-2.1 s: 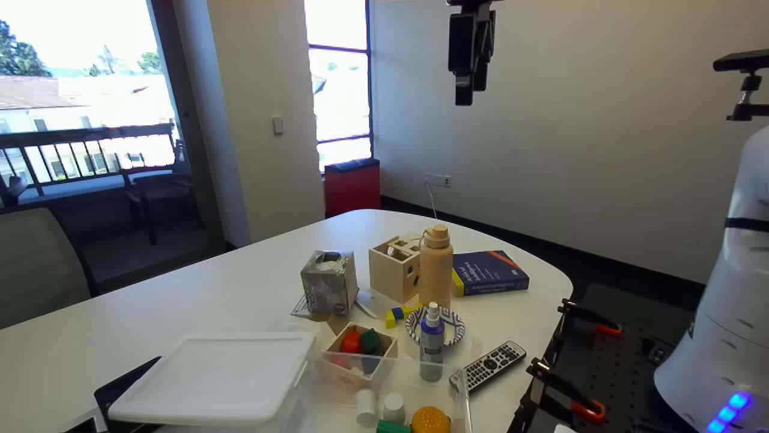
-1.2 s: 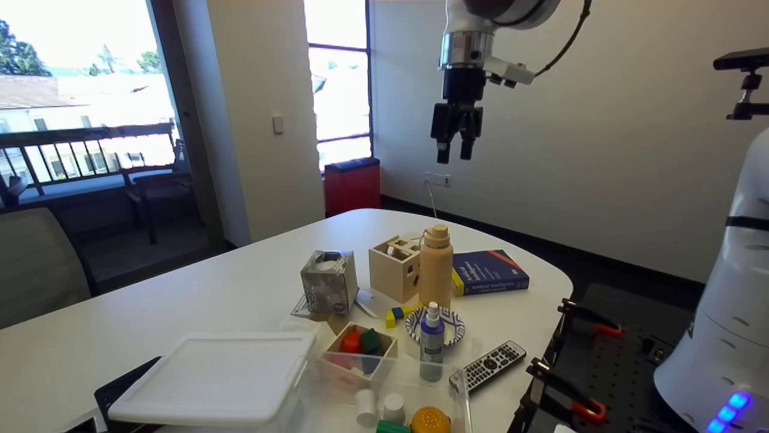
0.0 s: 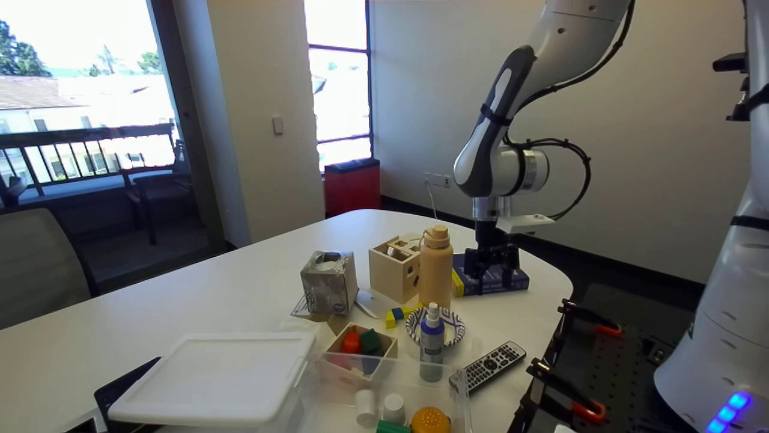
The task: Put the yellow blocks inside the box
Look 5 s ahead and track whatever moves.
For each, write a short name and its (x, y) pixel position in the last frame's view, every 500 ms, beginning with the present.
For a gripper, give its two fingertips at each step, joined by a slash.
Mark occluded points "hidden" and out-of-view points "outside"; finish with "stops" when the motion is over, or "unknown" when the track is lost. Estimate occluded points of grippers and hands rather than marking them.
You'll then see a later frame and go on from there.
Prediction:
pale wooden block: (477, 344) (477, 344) (477, 344) (477, 344) (477, 344) (480, 344) (484, 344) (481, 331) (471, 310) (458, 291) (448, 298)
gripper: (506, 288)/(480, 294) (502, 313)/(476, 322) (497, 325)/(472, 334) (495, 330)/(473, 342) (495, 332)/(473, 344) (492, 338)/(476, 348) (488, 340)/(482, 343) (483, 329)/(477, 333) (474, 293)/(469, 298) (460, 285)/(456, 290) (449, 292)/(445, 297)

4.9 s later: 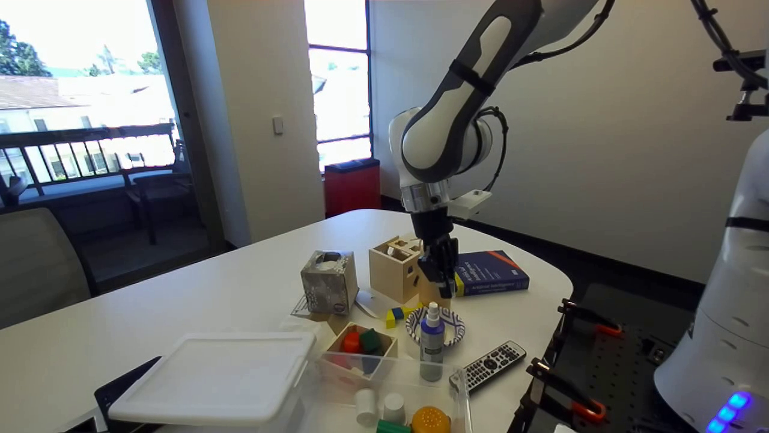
pale wooden block: (449, 297) (440, 303) (439, 308) (437, 308) (436, 307) (436, 309) (435, 312) (434, 312) (434, 312) (435, 313) (441, 321)
gripper: (451, 292)/(446, 297) (442, 298)/(437, 304) (439, 304)/(435, 310) (437, 303)/(433, 309) (436, 300)/(432, 305) (437, 301)/(433, 307) (435, 306)/(431, 312) (432, 305)/(428, 311) (434, 305)/(430, 311) (435, 305)/(430, 311) (443, 311)/(437, 321)

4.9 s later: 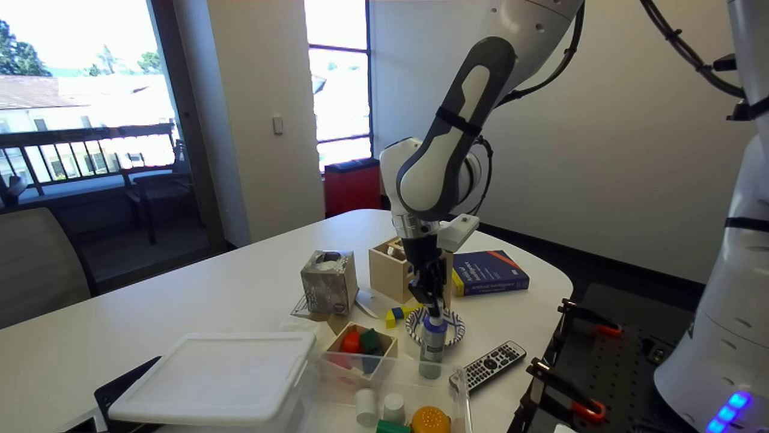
pale wooden block: (439, 316) (446, 332) stops
gripper: (439, 309)/(434, 315) (454, 319)/(443, 339) (452, 312)/(437, 335) (443, 284)/(423, 299) (430, 263)/(406, 270) (407, 276)/(384, 286) (391, 286)/(367, 298) (387, 283)/(361, 292) (394, 292)/(366, 300) (397, 304)/(368, 311) (399, 309)/(370, 316)

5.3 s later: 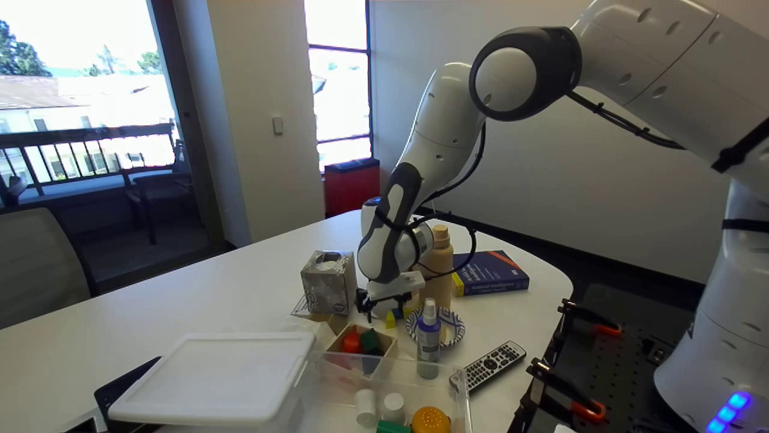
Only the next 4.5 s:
yellow block: (389, 320) (387, 321) (385, 320) (392, 315) (399, 309) (410, 305) (428, 311) (439, 333) stops
gripper: (399, 312)/(371, 319) (392, 318)/(378, 322) (388, 319)/(381, 322) (384, 312)/(376, 314) (388, 297)/(380, 299) (415, 306)/(407, 308) (431, 309)/(423, 311) (440, 307)/(420, 312) (441, 298)/(408, 306) (418, 270)/(383, 276)

